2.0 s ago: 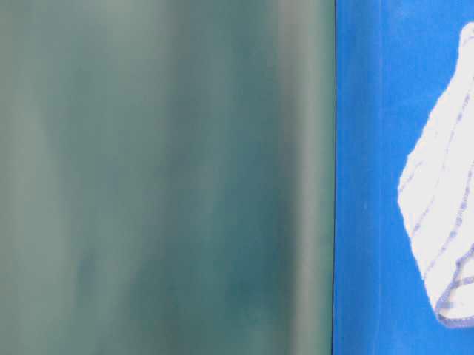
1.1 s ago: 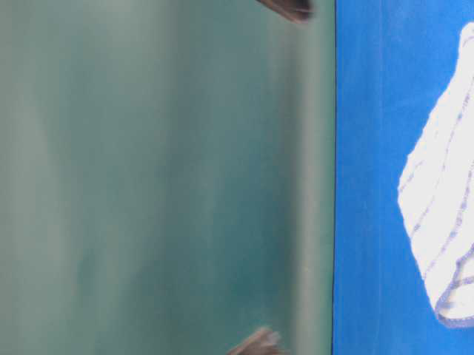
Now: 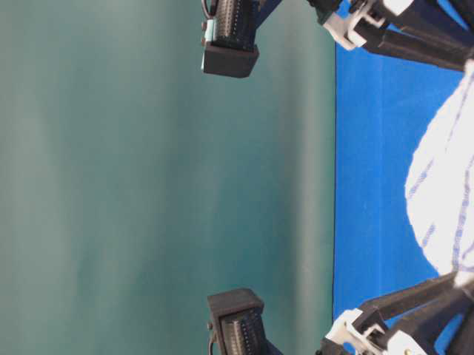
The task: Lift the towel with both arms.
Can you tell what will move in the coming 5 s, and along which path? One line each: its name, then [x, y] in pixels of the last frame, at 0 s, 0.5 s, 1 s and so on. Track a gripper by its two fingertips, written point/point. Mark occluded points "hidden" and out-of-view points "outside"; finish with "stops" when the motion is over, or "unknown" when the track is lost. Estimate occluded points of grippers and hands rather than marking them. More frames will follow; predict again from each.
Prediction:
white towel with blue stripes: [447, 185] [315, 194] [183, 203] [56, 211] [37, 201] [313, 211] [360, 214] [406, 218] [434, 220] [434, 220] [420, 221]
left gripper: [459, 278]/[471, 287] [314, 293]/[323, 301] [169, 308]/[175, 316] [33, 322]/[38, 328] outside [4, 308]/[4, 314] [158, 318]/[174, 328] [312, 327]/[345, 343] [425, 331]/[466, 350] [449, 325]/[471, 346] [430, 327]/[436, 335]
right gripper: [467, 65]/[473, 58] [321, 72]/[327, 65] [176, 79]/[182, 71] [33, 77]/[39, 70] [6, 73]/[10, 67] [13, 99]/[20, 93] [157, 99]/[173, 93] [303, 99]/[328, 92] [421, 103]/[452, 95] [457, 111]/[473, 100] [430, 116]/[438, 110]

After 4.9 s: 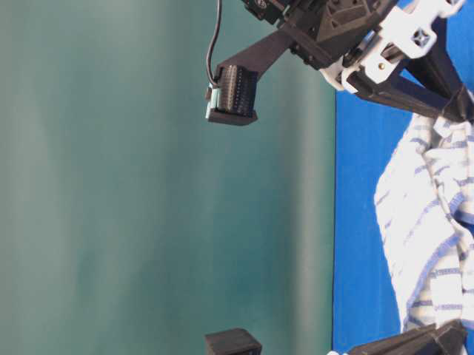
white towel with blue stripes: [434, 220] [360, 225] [204, 221] [90, 211] [198, 215] [346, 222] [404, 224] [428, 226] [428, 226] [428, 226] [416, 229]
left gripper: [458, 325]/[464, 333] [314, 336]/[320, 342] [132, 350]/[136, 353] outside outside outside [185, 348]/[193, 352] [295, 348]/[301, 353] [417, 342]/[428, 354] [465, 342]/[473, 352] [441, 345]/[445, 350]
right gripper: [462, 117]/[470, 111] [293, 111]/[300, 105] [109, 94]/[116, 89] outside outside outside [121, 89]/[127, 85] [247, 121]/[254, 115] [395, 164]/[415, 164] [459, 188]/[473, 186] [433, 189]/[439, 184]

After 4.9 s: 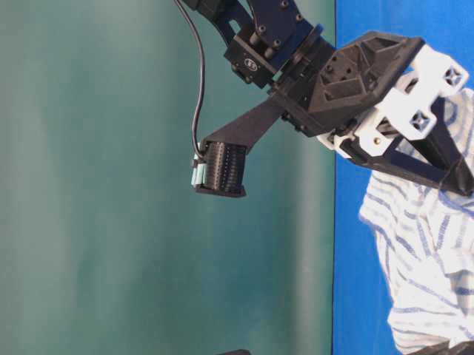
white towel with blue stripes: [428, 226] [367, 244] [193, 220] [120, 197] [191, 178] [344, 159] [422, 152] [422, 152] [421, 155] [421, 158] [409, 173]
left gripper: [468, 344]/[473, 350] [325, 348]/[330, 353] outside outside outside [27, 290]/[36, 296] [165, 264]/[178, 272] [320, 246]/[343, 254] [365, 247]/[380, 254] [410, 248]/[418, 254] [384, 261]/[388, 267]
right gripper: [467, 193]/[473, 189] [291, 170]/[297, 165] outside outside outside [13, 92]/[19, 87] [142, 72]/[151, 65] [303, 62]/[320, 54] [370, 76]/[383, 69] [437, 90]/[445, 84] [416, 105]/[423, 100]

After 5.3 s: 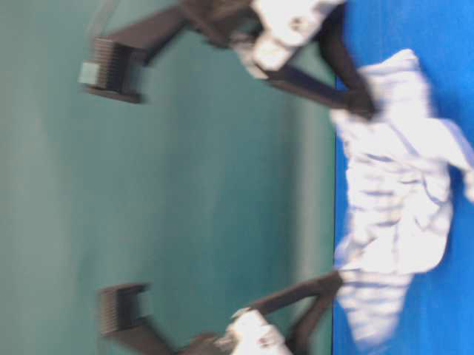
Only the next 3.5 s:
white towel with blue stripes: [396, 189] [225, 152] [137, 145] [104, 157] [298, 191] [424, 211] stops
left gripper: [337, 276]/[341, 282] [120, 323]/[125, 329] outside outside outside outside [96, 345]/[104, 350] outside
right gripper: [367, 116]/[373, 110] [123, 98]/[130, 94] outside outside outside outside [91, 108]/[100, 102] [225, 119]/[236, 112]

